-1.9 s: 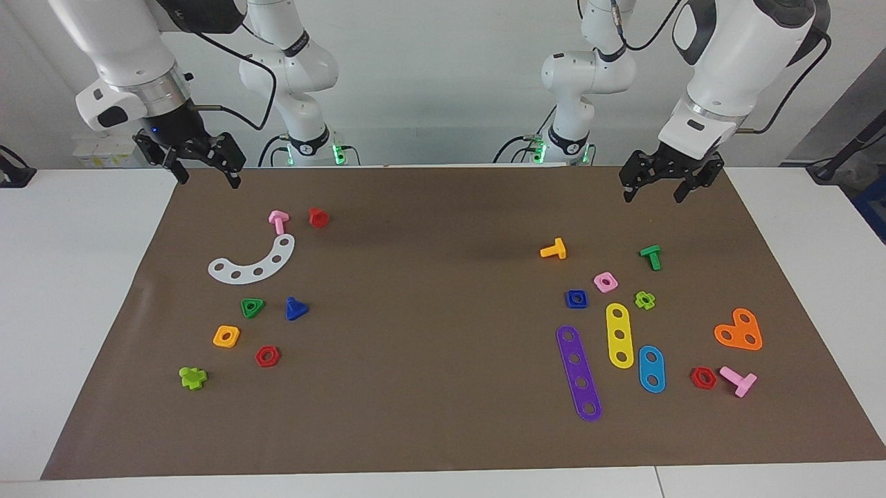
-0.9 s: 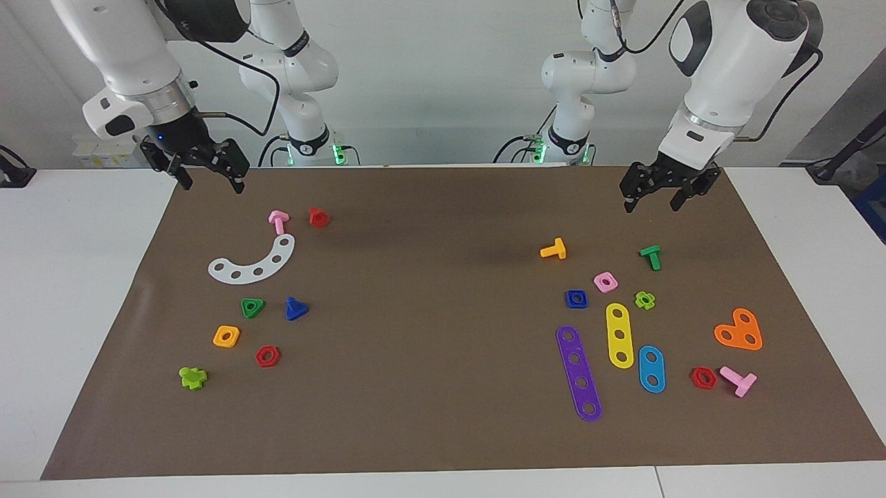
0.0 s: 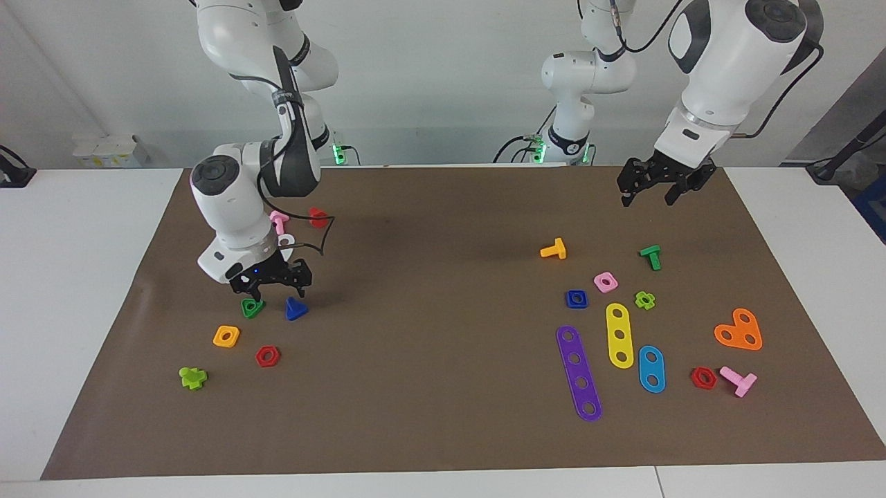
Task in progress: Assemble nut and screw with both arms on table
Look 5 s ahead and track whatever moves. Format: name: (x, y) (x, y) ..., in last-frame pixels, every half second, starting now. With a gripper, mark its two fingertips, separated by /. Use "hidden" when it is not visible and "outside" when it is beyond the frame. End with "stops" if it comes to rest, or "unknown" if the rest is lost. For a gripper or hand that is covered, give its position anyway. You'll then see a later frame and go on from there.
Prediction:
blue triangular-head screw: (296, 308) (296, 308) (296, 308) (296, 309) (295, 310) (325, 299) (423, 290) (449, 298) (454, 305) stops
blue square nut: (576, 299) (576, 299) (576, 299) (576, 299) (576, 299) (576, 299) (575, 300) (579, 307) (580, 313) (547, 313) (487, 307)
robot's left gripper: (628, 202)/(669, 200) (596, 249)/(628, 249) (570, 275)/(604, 277) (561, 294)/(593, 298) (560, 294)/(590, 299) (560, 294)/(587, 297) (566, 296)/(584, 298) (568, 303)/(586, 304) (569, 309)/(588, 310) (537, 307)/(556, 308) (474, 303)/(494, 303)
robot's right gripper: (259, 299)/(300, 295) (278, 305)/(306, 301) (284, 304)/(302, 301) (284, 306)/(301, 304) (289, 306)/(297, 305) (311, 296)/(319, 296) (420, 286)/(428, 287) (449, 295)/(457, 296) (449, 300)/(459, 301) (409, 291)/(450, 296) (276, 272)/(322, 280)

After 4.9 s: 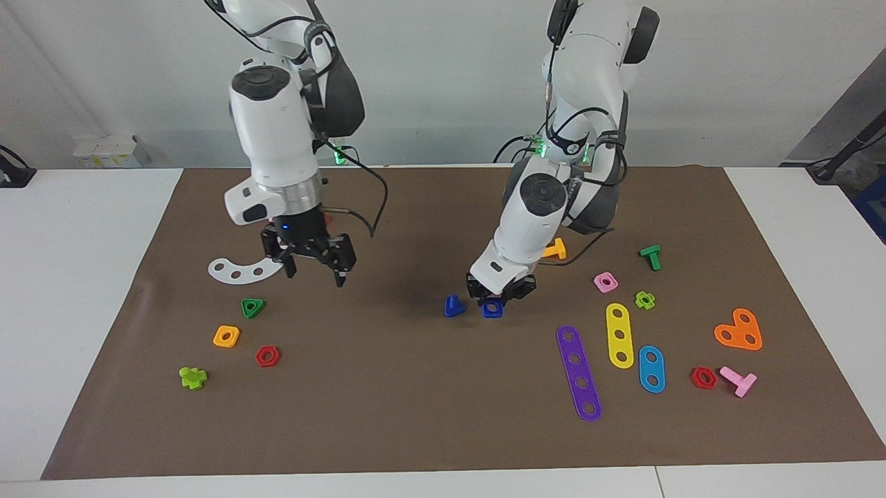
blue square nut: (491, 308) (465, 299) (460, 295) (457, 295) (456, 295) (455, 297) stops
robot's left gripper: (483, 304)/(502, 304) (454, 295)/(473, 295) (448, 292)/(467, 292) (446, 293)/(465, 292) (444, 293)/(462, 292) (444, 296)/(463, 295) (444, 299)/(462, 298) (439, 300)/(469, 298) (482, 311)/(520, 304) (624, 302)/(661, 295) (640, 242)/(681, 234)
robot's right gripper: (296, 275)/(342, 284) (206, 226)/(255, 232) (186, 189)/(235, 193) (186, 183)/(235, 187) stops

